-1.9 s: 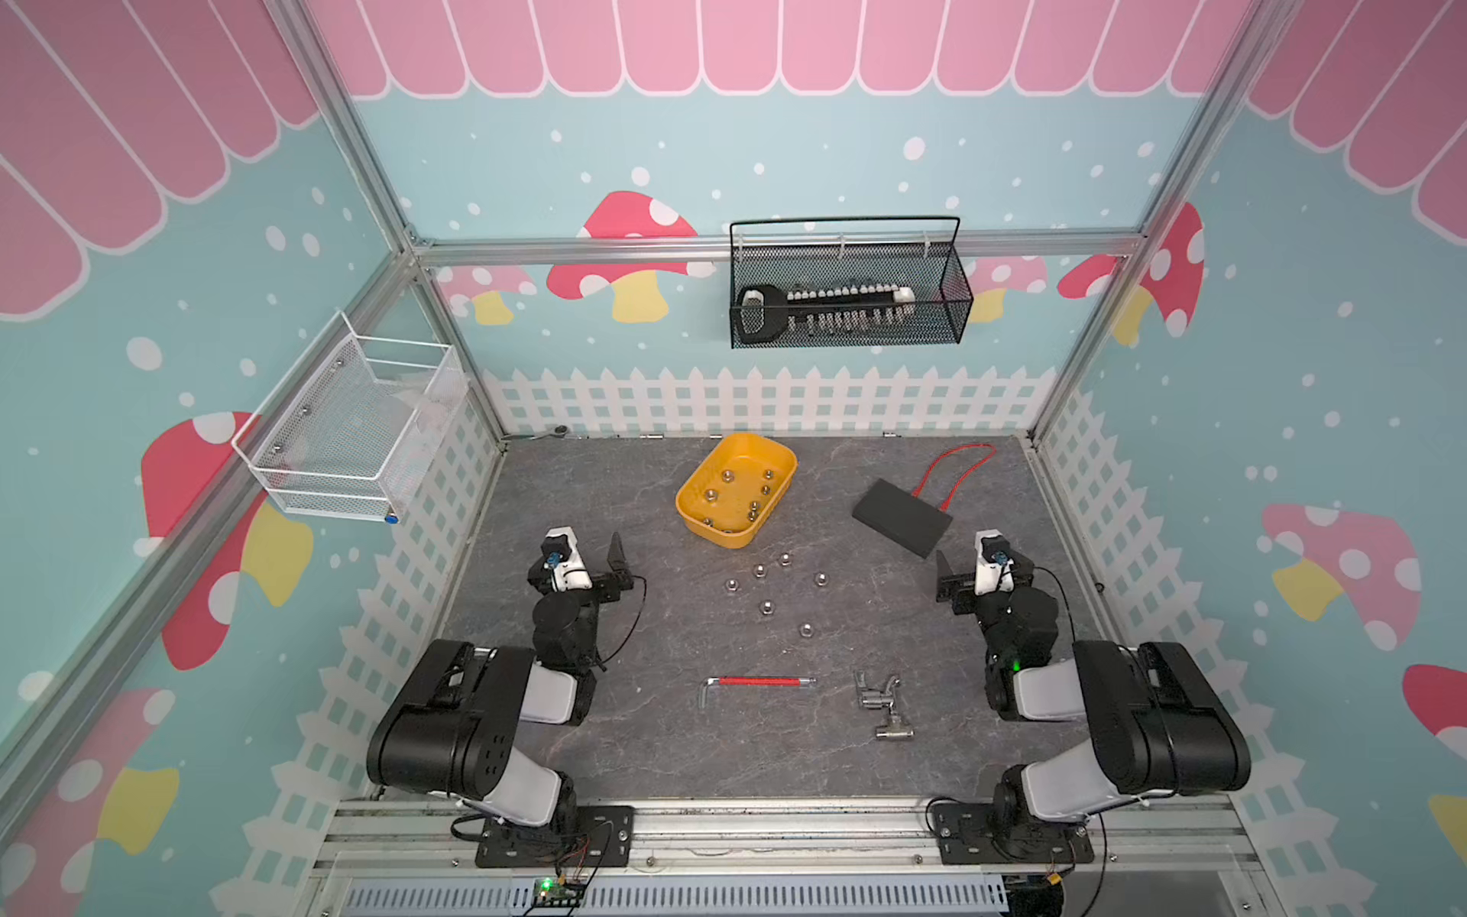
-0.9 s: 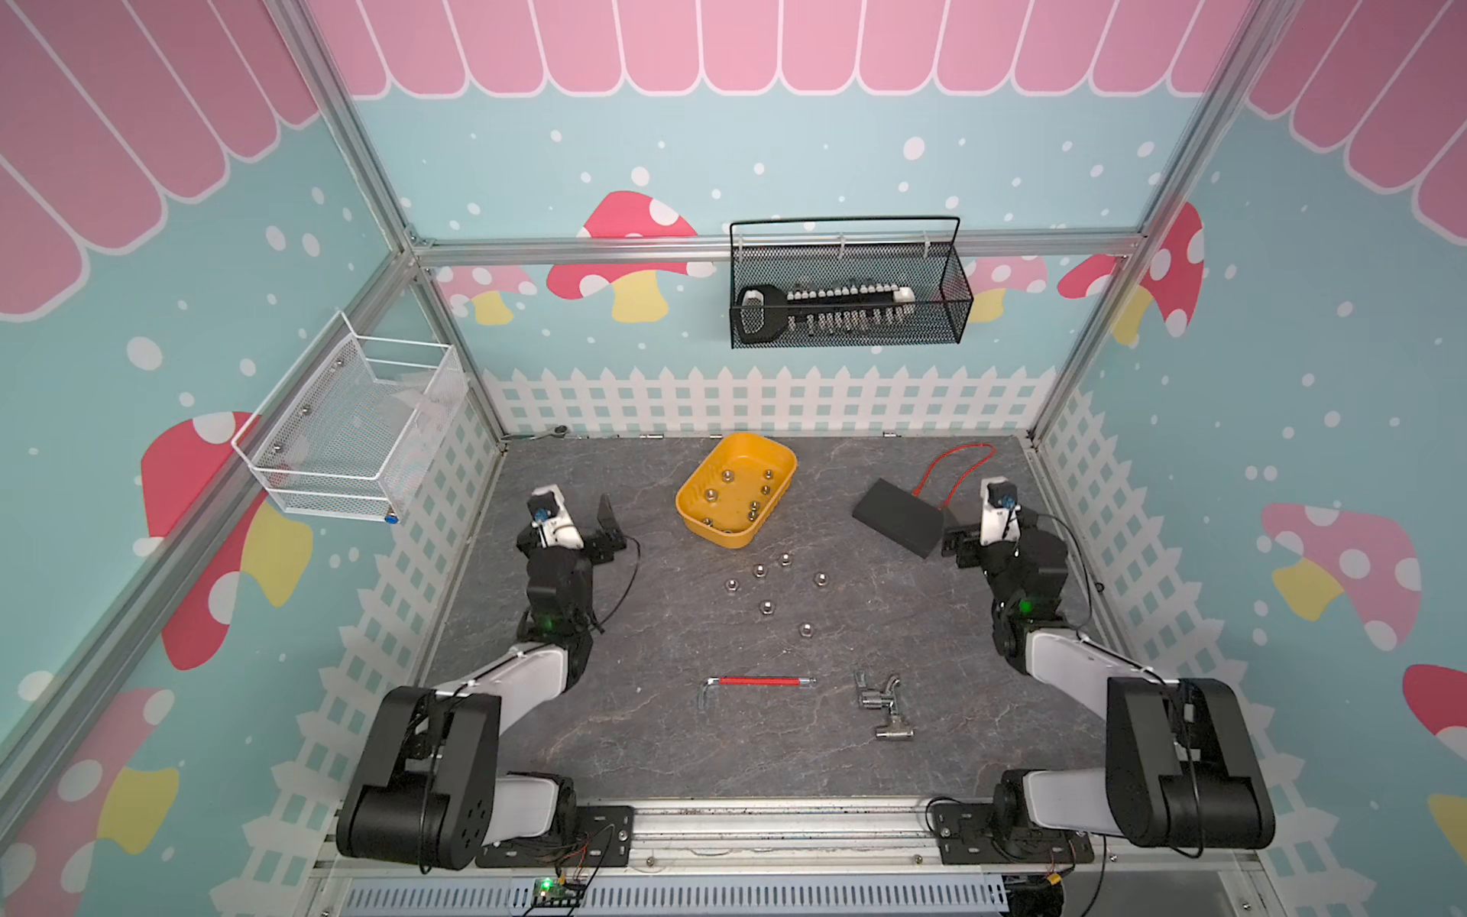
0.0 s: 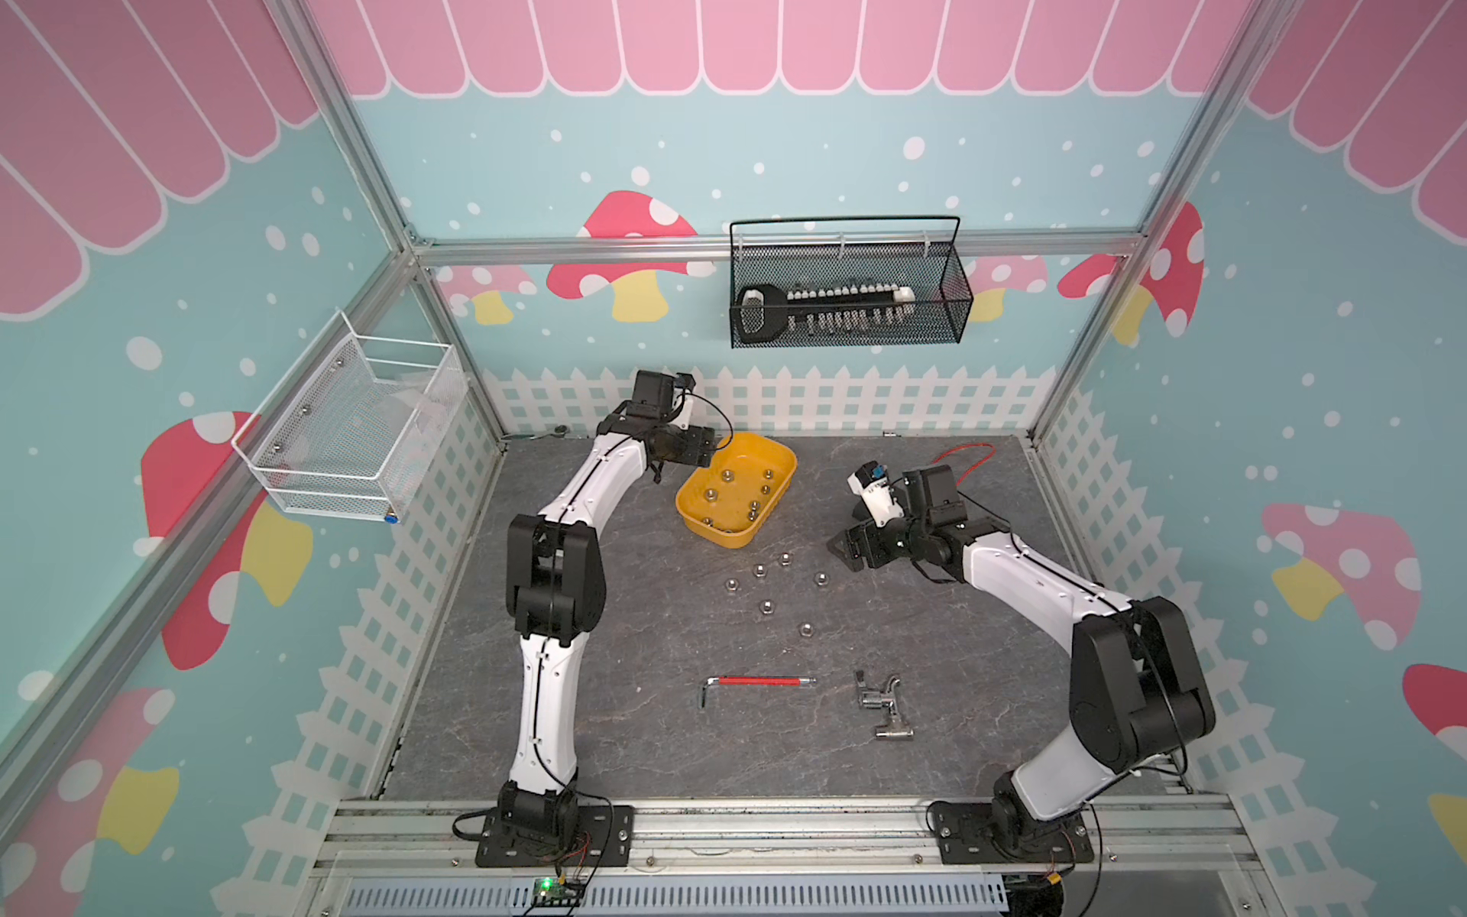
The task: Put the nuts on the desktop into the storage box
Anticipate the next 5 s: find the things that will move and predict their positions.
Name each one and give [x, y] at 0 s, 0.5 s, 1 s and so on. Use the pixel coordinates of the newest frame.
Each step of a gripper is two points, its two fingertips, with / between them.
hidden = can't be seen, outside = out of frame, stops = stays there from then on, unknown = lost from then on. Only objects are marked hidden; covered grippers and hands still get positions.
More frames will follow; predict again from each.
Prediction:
yellow storage box: [736, 488] [736, 488] [731, 484] [688, 525] [665, 562] stops
robot's left gripper: [677, 443]/[714, 449] [685, 475]/[708, 481] [693, 478]/[696, 479] [645, 519]/[648, 519] [621, 563]/[624, 563] [616, 570]/[618, 570] [591, 582]/[620, 585] [599, 494]/[637, 492] [674, 526]/[710, 533] [680, 560]/[716, 570] [671, 566]/[708, 578]
robot's right gripper: [829, 545]/[866, 528] [815, 559]/[848, 540] [815, 562]/[846, 544] [811, 561]/[842, 539] [817, 584]/[848, 557] [821, 590]/[853, 563] [818, 595]/[851, 569] [758, 585]/[781, 558] [735, 582]/[749, 559] [734, 600]/[746, 578] [731, 598]/[741, 579]

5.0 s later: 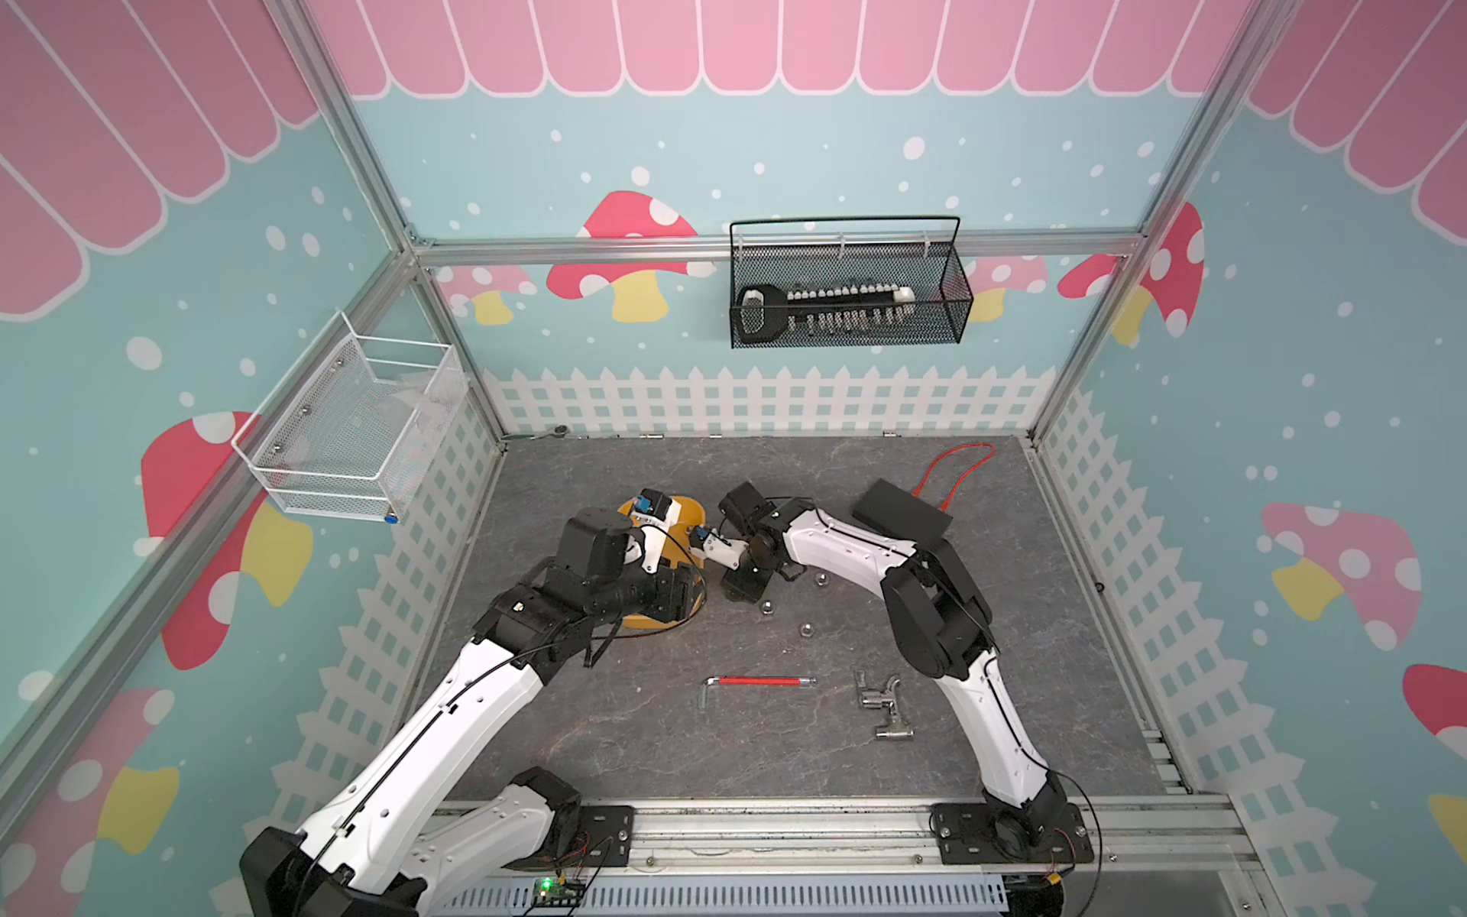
robot's right gripper: [731, 598]/[741, 579] [730, 590]/[735, 580] [736, 577]/[742, 567] [678, 501]/[684, 491] [672, 550]/[691, 521] [755, 554]/[778, 527] [753, 570]/[774, 544] [753, 575]/[766, 559] [754, 572]/[761, 563] [708, 529]/[715, 519] [664, 568]/[681, 541]

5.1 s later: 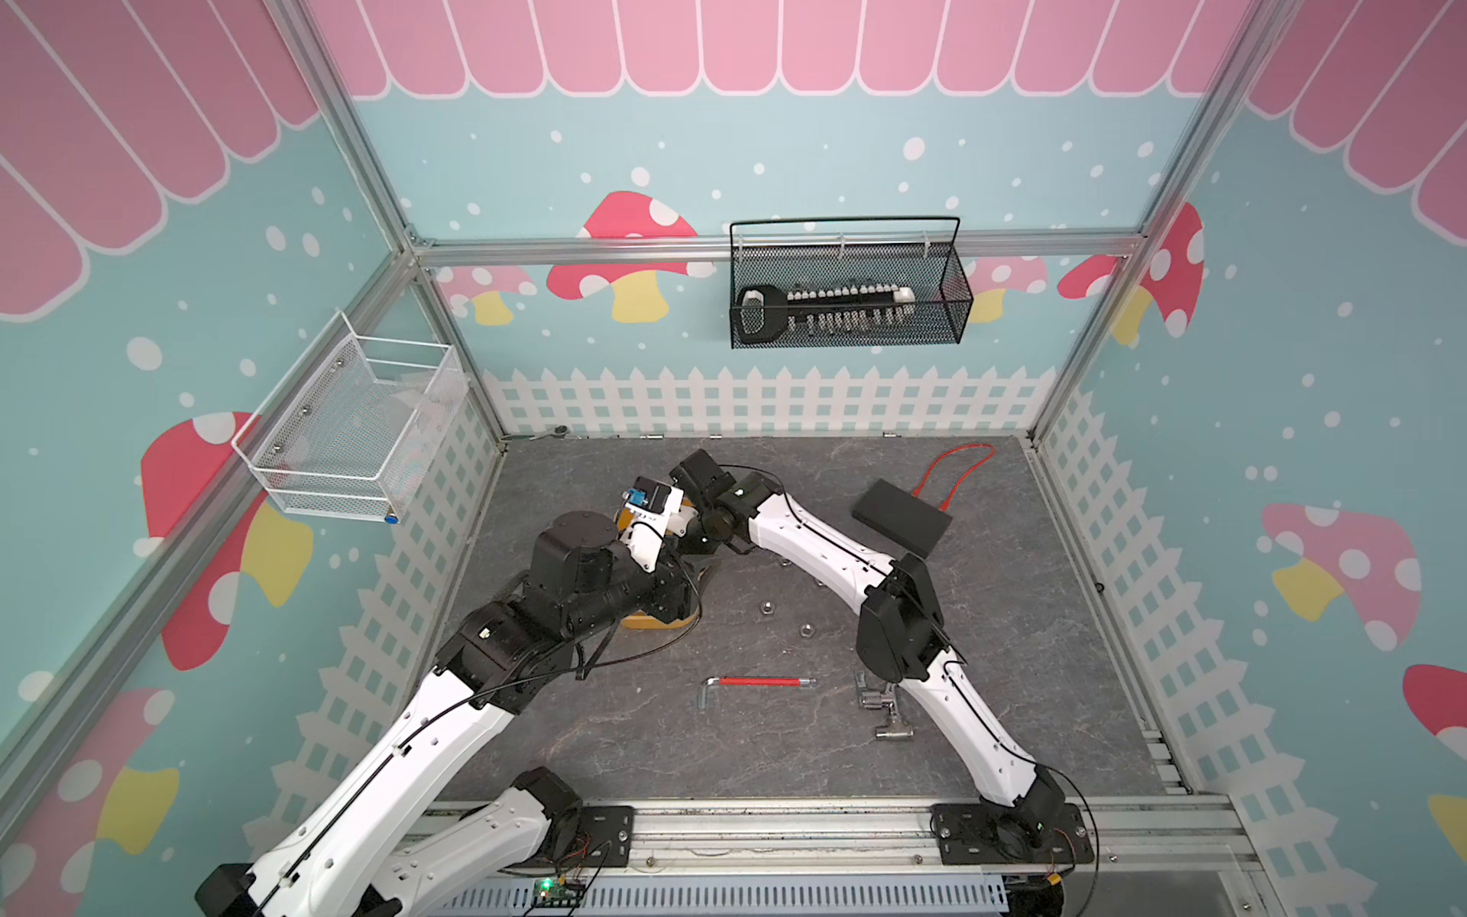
robot's left gripper: [679, 544]/[719, 563] [703, 557]/[741, 576] [713, 558]/[750, 579] [711, 558]/[749, 578] [711, 557]/[748, 577] [661, 532]/[707, 547] [652, 529]/[699, 543] [711, 562]/[750, 581] [753, 604]/[786, 624] stops
robot's right gripper: [666, 568]/[683, 541] [749, 551]/[772, 526] [782, 567]/[805, 546] [779, 569]/[794, 556] [779, 566]/[788, 558] [705, 539]/[712, 529] [675, 562]/[692, 537] [768, 545]/[792, 524] [835, 587]/[862, 569] [844, 596]/[870, 578] [840, 607]/[865, 589]

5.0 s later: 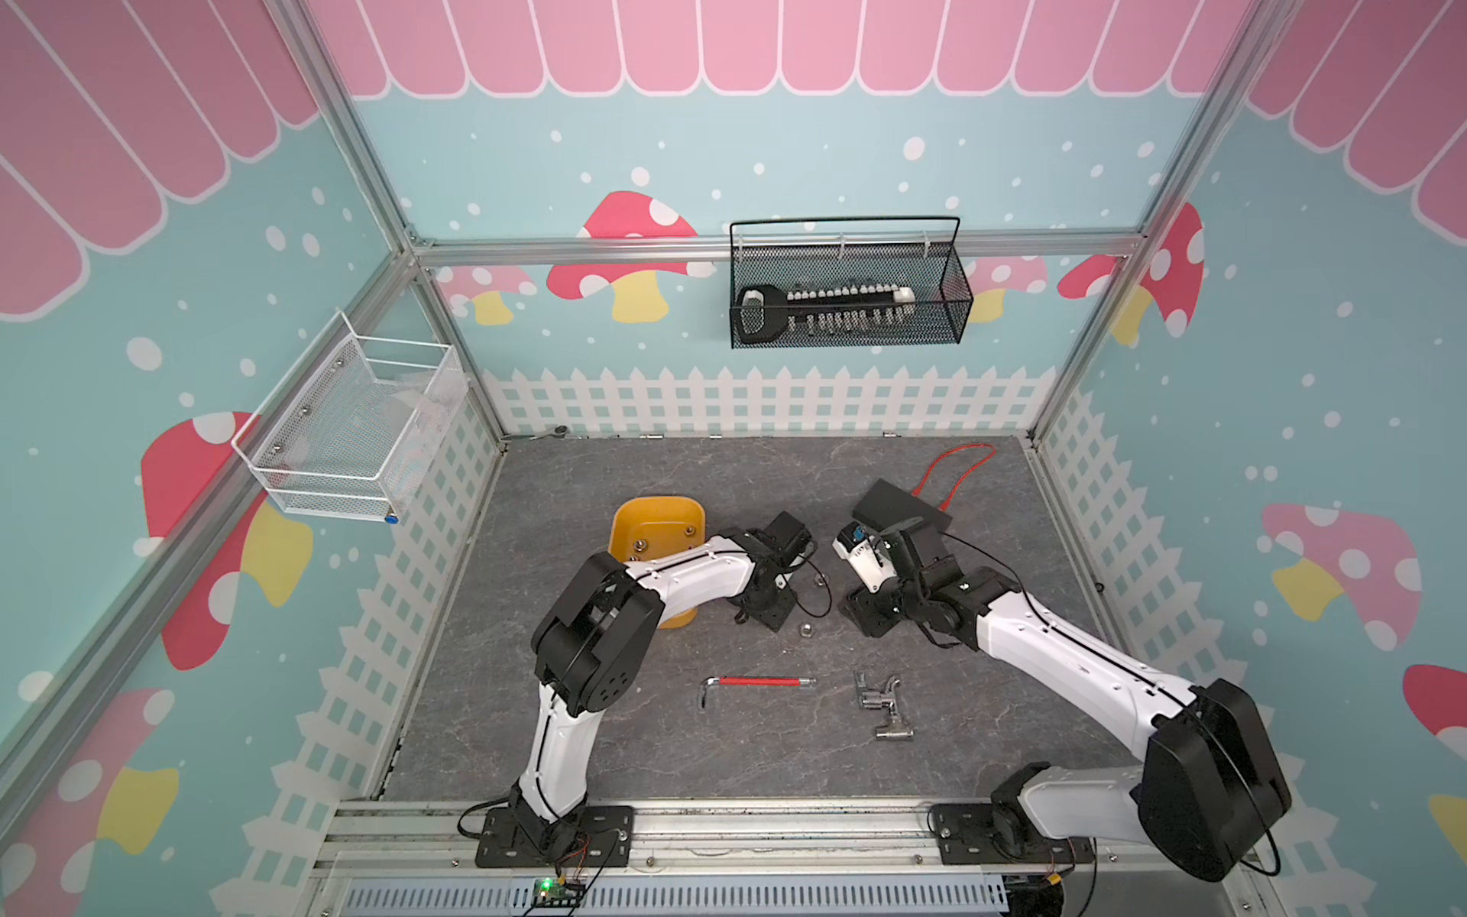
robot's left gripper: [754, 602]/[780, 619] [759, 605]/[781, 619] [768, 607]/[777, 613] [762, 574]/[772, 581] [662, 555]/[673, 557] [661, 551]/[690, 555] [796, 570]/[823, 583] [811, 573]/[837, 586] [814, 580]/[840, 593] [818, 581]/[835, 589] [814, 575]/[825, 581]
robot's right gripper: [840, 607]/[865, 589] [842, 608]/[866, 590] [843, 608]/[866, 590] [842, 608]/[865, 590] [834, 615]/[857, 597] [837, 609]/[868, 587] [879, 603]/[918, 591] [876, 612]/[909, 602] stops

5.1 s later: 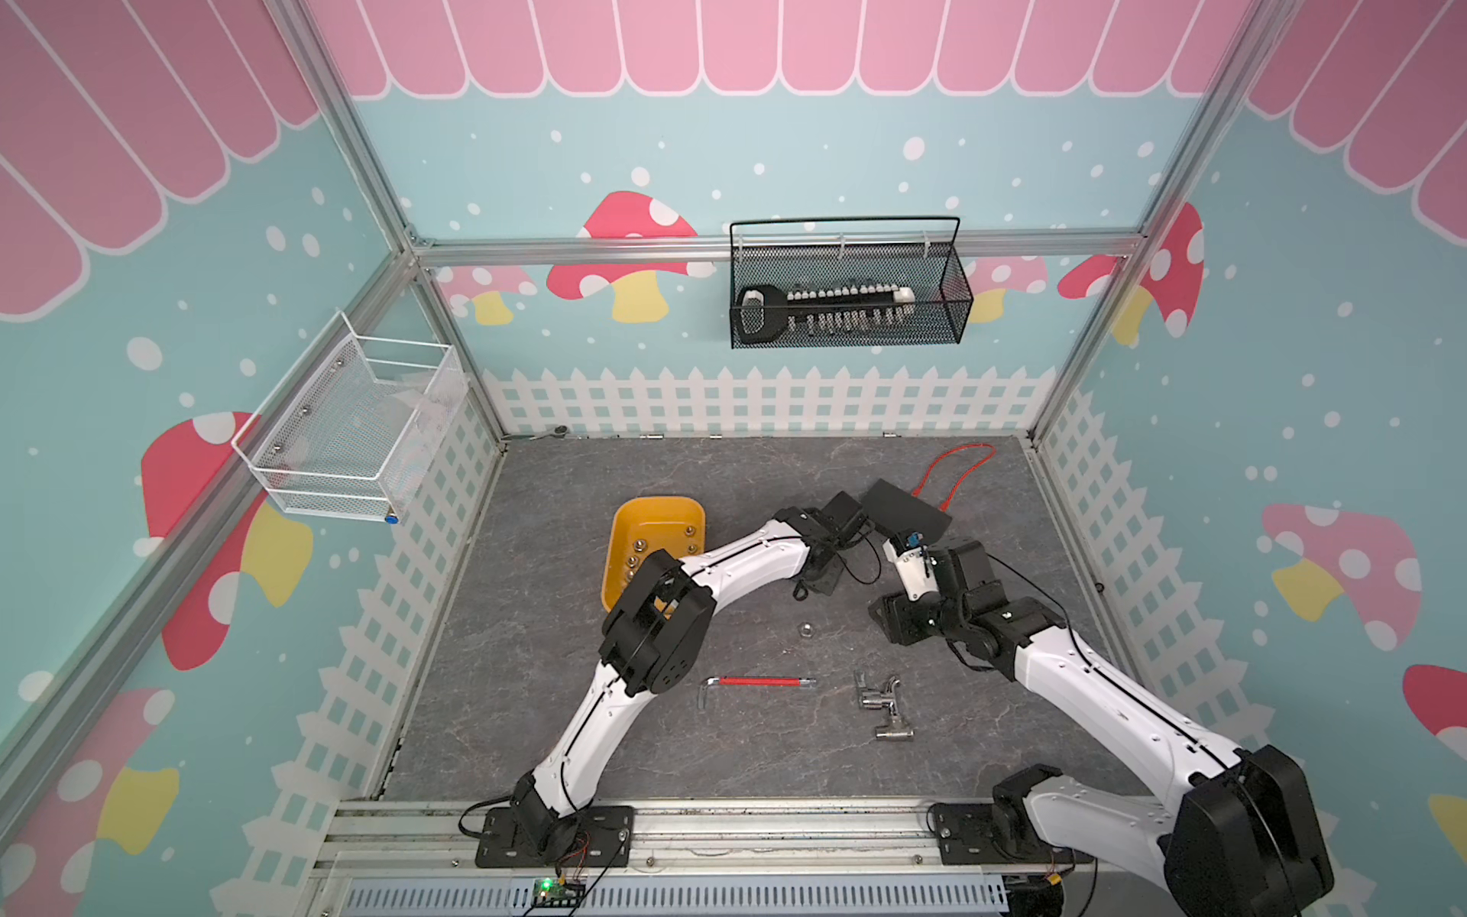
small silver nut: [807, 628] [807, 628] [807, 628] hidden hidden hidden hidden hidden hidden [653, 580] [653, 580]
robot's left gripper: [804, 569]/[815, 575] [672, 534]/[689, 536] [661, 554]/[688, 556] [788, 601]/[814, 613] [801, 631]/[824, 644] [815, 628]/[825, 633] [796, 620]/[806, 625] [703, 533]/[715, 535] [650, 554]/[679, 554] [611, 522]/[646, 514] [548, 568]/[589, 554]
robot's right gripper: [870, 610]/[900, 599] [832, 629]/[857, 612] [825, 631]/[854, 611] [878, 581]/[915, 569] [882, 580]/[919, 570] [883, 583]/[919, 573] [882, 584]/[918, 573] [854, 606]/[885, 594] [819, 612]/[852, 594] [842, 576]/[888, 559] [927, 563]/[985, 557]

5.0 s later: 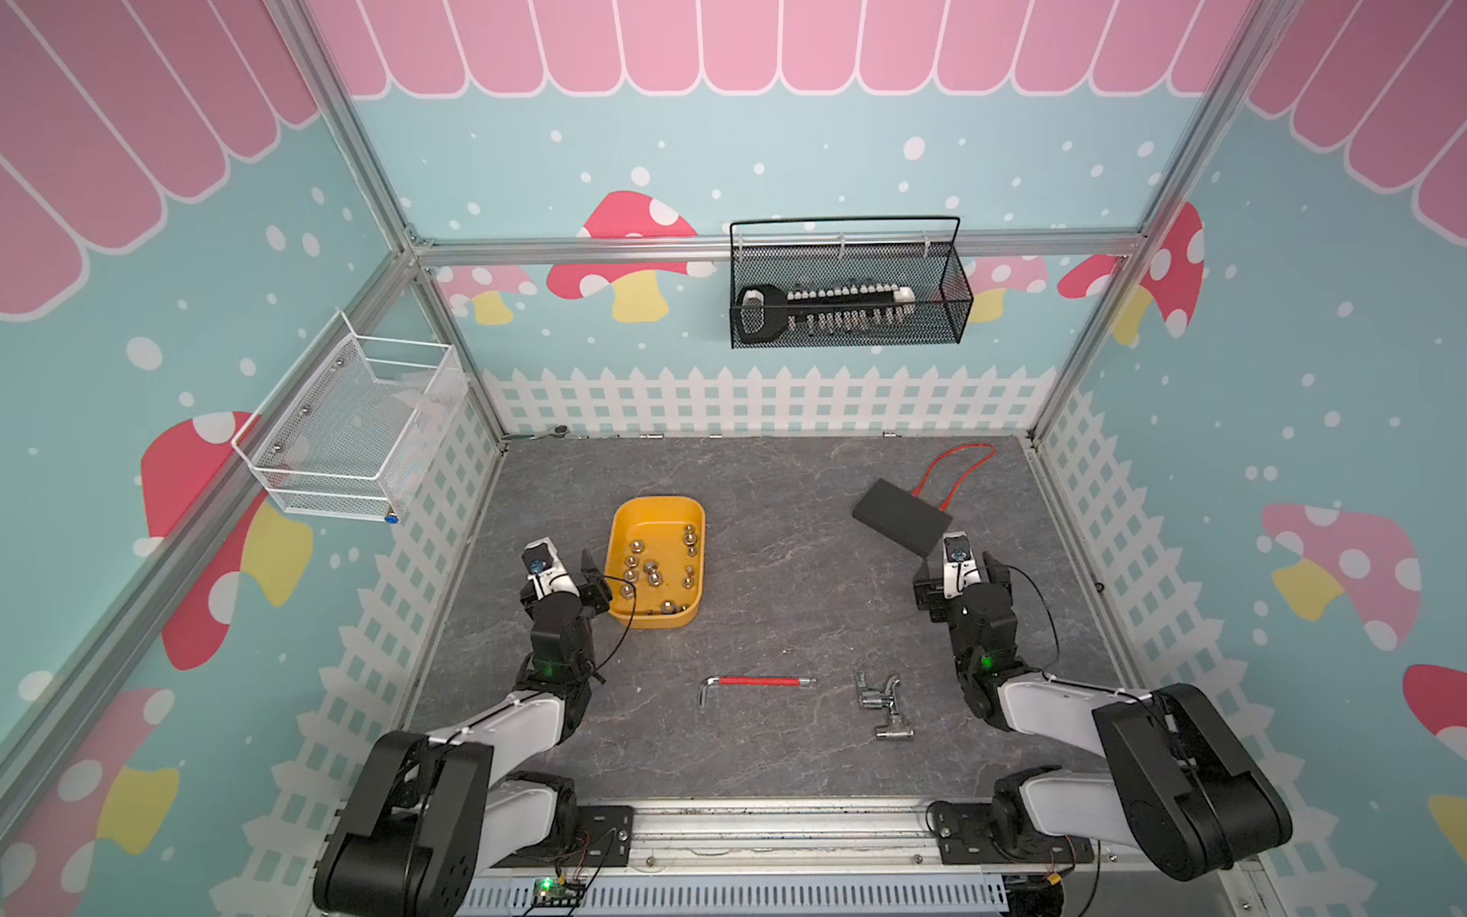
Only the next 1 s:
robot's left gripper: [548, 568]/[589, 554] [569, 548]/[626, 544] [574, 545]/[630, 543]
robot's right gripper: [927, 563]/[985, 557] [956, 543]/[1018, 541] [944, 548]/[1005, 542]

